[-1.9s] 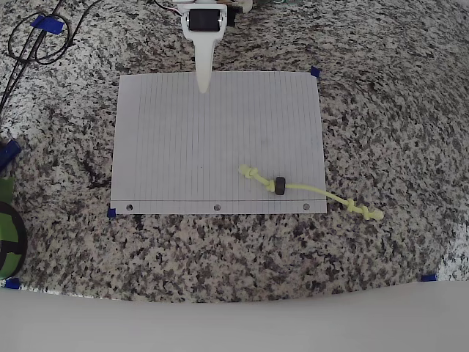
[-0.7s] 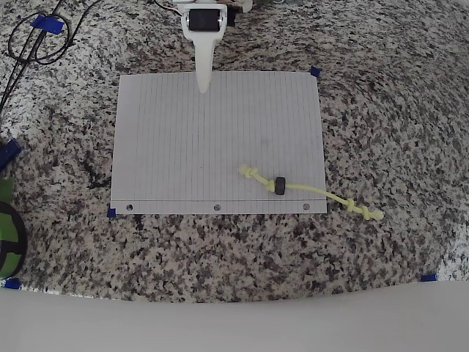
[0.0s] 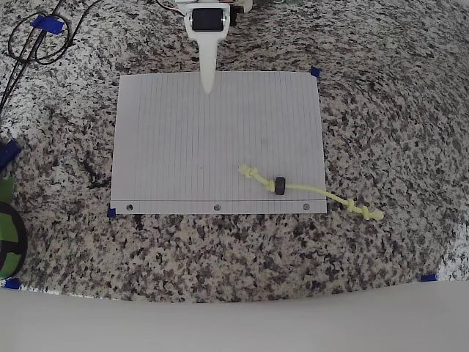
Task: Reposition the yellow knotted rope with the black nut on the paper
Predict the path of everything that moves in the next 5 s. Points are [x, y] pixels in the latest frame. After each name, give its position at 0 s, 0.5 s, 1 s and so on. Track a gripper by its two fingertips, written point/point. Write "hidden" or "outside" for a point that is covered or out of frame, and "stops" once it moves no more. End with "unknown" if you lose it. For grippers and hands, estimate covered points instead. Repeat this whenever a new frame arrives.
white robot gripper: [207, 92]/[207, 89] [210, 94]/[210, 91] [224, 107]/[224, 105] [237, 137]/[236, 132] [244, 165]/[243, 160] [245, 176]/[245, 168] [244, 178]/[245, 169] [242, 186]/[247, 169] [245, 185]/[251, 166] [250, 184]/[255, 168] [246, 183]/[250, 170]

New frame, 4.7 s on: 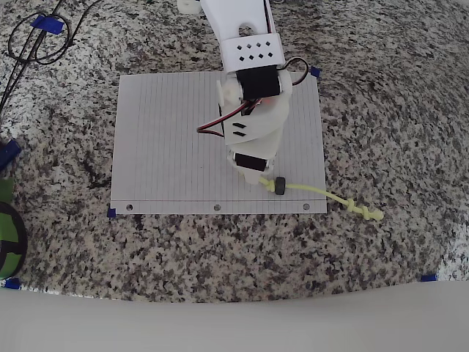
yellow knotted rope with black nut: [306, 190] [297, 188] [288, 187] [245, 176] [164, 139] [135, 114] [148, 105] [181, 115] [208, 124] [219, 127] [221, 128]
white robot gripper: [252, 183]/[257, 169] [241, 182]/[246, 171] [231, 181]/[235, 174] [199, 158]/[205, 154] [132, 105]/[140, 103] [121, 81]/[128, 80] [158, 83]/[161, 82] [207, 89]/[205, 87] [231, 96]/[227, 93] [211, 102]/[209, 99] [199, 126]/[199, 122]

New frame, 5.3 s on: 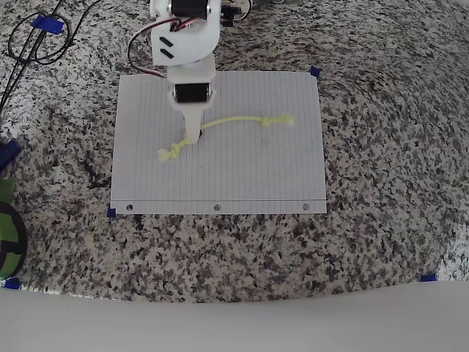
yellow knotted rope with black nut: [221, 128] [221, 128] [221, 128] [221, 128] [223, 127] [223, 126] [218, 124] [177, 113] [112, 81] [120, 78] [113, 78]
white robot gripper: [193, 143]/[193, 138] [177, 160]/[179, 147] [169, 159]/[171, 144] [180, 165]/[179, 145] [184, 166]/[182, 147] [180, 165]/[179, 148] [170, 152]/[170, 143] [124, 109]/[128, 103] [75, 54]/[85, 51] [76, 50]/[86, 48] [81, 47]/[90, 46]

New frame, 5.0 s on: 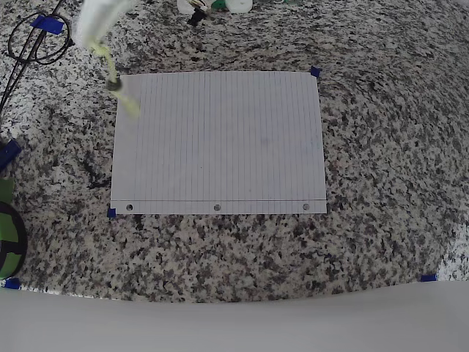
yellow knotted rope with black nut: [113, 78] [117, 82] [121, 85] [151, 94] [220, 114] [165, 94] [111, 73] [111, 77] [147, 96] [187, 108] [204, 115]
white robot gripper: [81, 47]/[90, 46] [88, 53]/[96, 51] [95, 58]/[101, 56] [131, 69]/[135, 67] [212, 87]/[210, 84] [143, 65]/[146, 63] [75, 42]/[83, 41] [75, 45]/[83, 44] [120, 66]/[125, 64] [170, 82]/[171, 79] [200, 88]/[196, 84]

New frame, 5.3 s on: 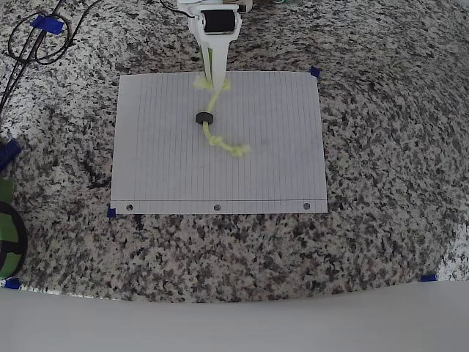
yellow knotted rope with black nut: [215, 119] [222, 111] [229, 104] [233, 99] [233, 99] [232, 100] [226, 103] [220, 107] [215, 110] [211, 112] [208, 114]
white robot gripper: [218, 92]/[211, 87] [220, 88]/[211, 87] [221, 83]/[210, 86] [218, 86]/[210, 89] [215, 101]/[210, 99] [220, 118]/[214, 115] [204, 117]/[201, 113] [188, 116]/[187, 111] [173, 114]/[175, 108] [172, 117]/[173, 109] [170, 119]/[171, 110]

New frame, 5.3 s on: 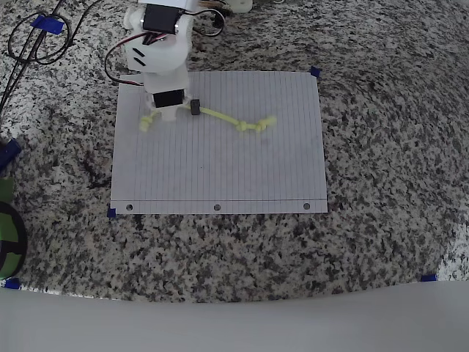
white robot gripper: [169, 121]/[170, 110] [158, 125]/[160, 115] [178, 90]/[180, 87] [203, 67]/[203, 65] [208, 64]/[208, 62] [208, 68]/[208, 66] [207, 70]/[207, 68] stops

